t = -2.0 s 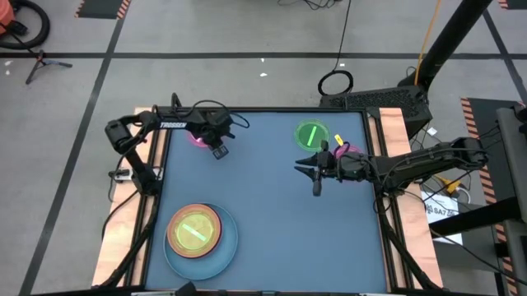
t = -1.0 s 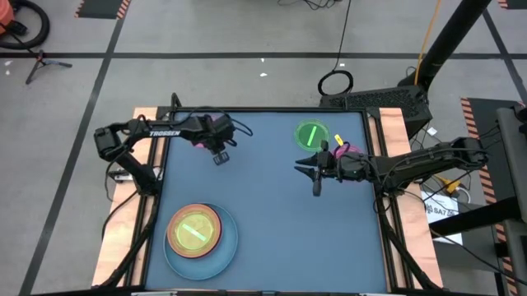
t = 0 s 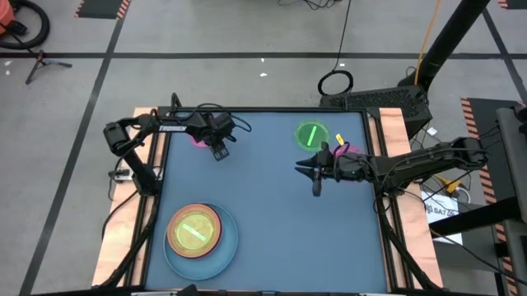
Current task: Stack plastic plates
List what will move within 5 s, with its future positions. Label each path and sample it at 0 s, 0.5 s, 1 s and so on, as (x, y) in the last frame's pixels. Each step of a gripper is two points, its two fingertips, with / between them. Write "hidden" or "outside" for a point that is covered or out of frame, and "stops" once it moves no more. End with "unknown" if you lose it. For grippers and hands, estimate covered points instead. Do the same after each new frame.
translucent pink plastic plate: (203, 133) (203, 132) (203, 131) (205, 131) (213, 133) (222, 157) (219, 192) (204, 215) (197, 223) (196, 225) (195, 227)
robot's left gripper: (215, 139)/(219, 145) (216, 135)/(219, 141) (216, 136)/(218, 140) (217, 139)/(217, 139) (221, 142)/(221, 143) (225, 171)/(225, 171) (216, 209)/(216, 209) (196, 238)/(196, 238) (186, 246)/(186, 247) stops

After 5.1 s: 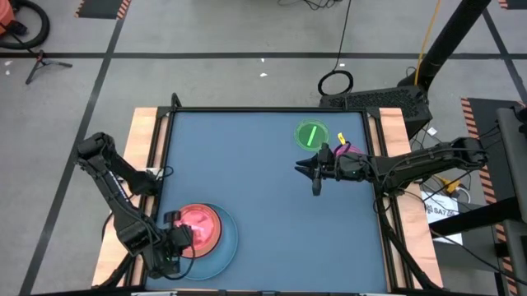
robot's left gripper: (187, 243)/(187, 248) (202, 228)/(201, 234) (216, 192)/(216, 197) (225, 180)/(225, 185) (225, 172)/(225, 177) (221, 168)/(221, 174) (204, 149)/(205, 155) (196, 139)/(197, 145) stops
robot's right gripper: (294, 166)/(295, 163) (294, 166)/(295, 162) (293, 162)/(295, 159) (292, 153)/(294, 150) (298, 154)/(300, 151) (290, 163)/(293, 159) (301, 146)/(305, 144) (299, 152)/(303, 147) (298, 146)/(303, 139) (297, 145)/(301, 140) (298, 144)/(299, 143)

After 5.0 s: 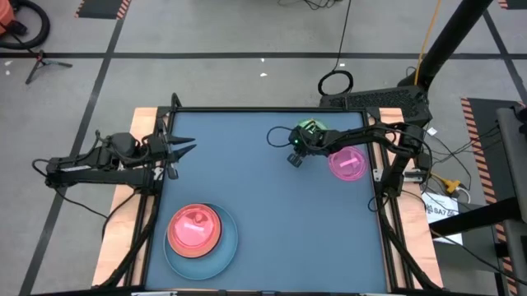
translucent green plastic plate: (311, 134) (300, 138) (289, 142) (266, 159) (237, 184) (214, 208) (206, 220) (202, 225) stops
robot's right gripper: (298, 144)/(299, 143) (296, 143)/(296, 143) (286, 149)/(286, 149) (267, 165)/(267, 165) (240, 197)/(240, 197) (218, 232)/(218, 232) (212, 236)/(212, 235) (209, 232)/(208, 229) (214, 220)/(213, 216) (262, 176)/(262, 175) (314, 155)/(314, 155)

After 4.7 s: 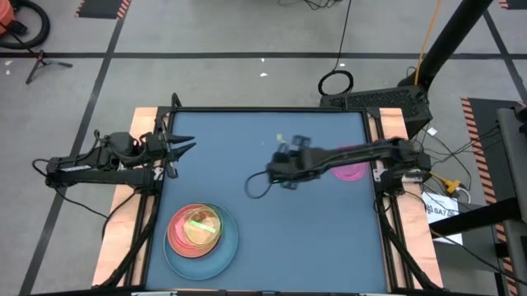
translucent pink plastic plate: (348, 163) (348, 163) (348, 163) (348, 163) (348, 163) (348, 163) (348, 163) (348, 163) (338, 164) (292, 172) (246, 179)
robot's right gripper: (288, 158)/(288, 158) (328, 161)/(328, 161) (317, 165)/(324, 161) (319, 169)/(326, 165) (315, 170)/(322, 167) (318, 173)/(325, 170) (328, 163)/(335, 160) (328, 167)/(335, 164) (330, 167)/(331, 166) (299, 158)/(299, 158) (249, 189)/(249, 189)

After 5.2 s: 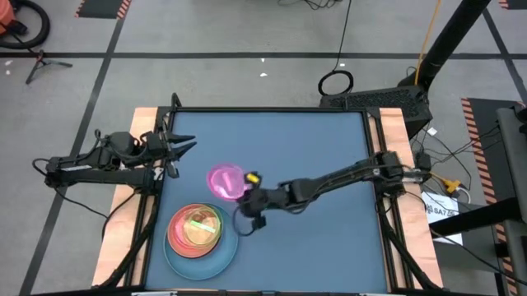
translucent pink plastic plate: (228, 182) (211, 204) (210, 217) (212, 215) (233, 199) (241, 192) stops
robot's right gripper: (237, 199)/(237, 199) (223, 220)/(223, 220) (224, 228)/(223, 226) (224, 226)/(221, 221) (226, 218)/(222, 212) (248, 188)/(248, 180) (259, 168)/(262, 162) (267, 165)/(270, 161) (267, 164)/(271, 161) (267, 165)/(271, 162) (261, 168)/(265, 166)

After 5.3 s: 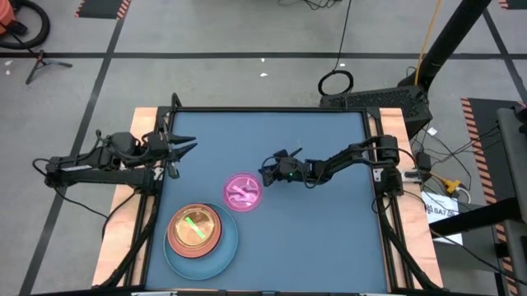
robot's right gripper: (258, 170)/(262, 167) (257, 174)/(261, 172) (252, 183)/(256, 180) (247, 176)/(252, 173) (256, 181)/(260, 177) (256, 184)/(260, 180) (253, 185)/(257, 181) (252, 187)/(256, 184) (253, 184)/(253, 184) (252, 177)/(252, 176) (249, 162)/(249, 162)

